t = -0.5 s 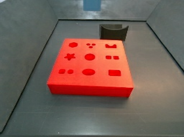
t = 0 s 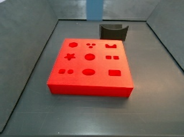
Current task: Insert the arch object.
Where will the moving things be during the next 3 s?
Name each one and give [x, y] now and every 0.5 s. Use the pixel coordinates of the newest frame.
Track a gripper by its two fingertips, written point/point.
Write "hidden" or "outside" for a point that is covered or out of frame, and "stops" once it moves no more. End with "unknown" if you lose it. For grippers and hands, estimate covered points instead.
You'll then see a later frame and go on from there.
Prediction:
blue arch block: [95, 3] [103, 16] [111, 27] [113, 30] [112, 32] [112, 34] [113, 39]
gripper: outside [112, 13]/[98, 13] [117, 23]/[105, 23] [119, 27]/[108, 27] [118, 28]/[107, 28] [118, 30]/[107, 30] [119, 37]/[109, 36]

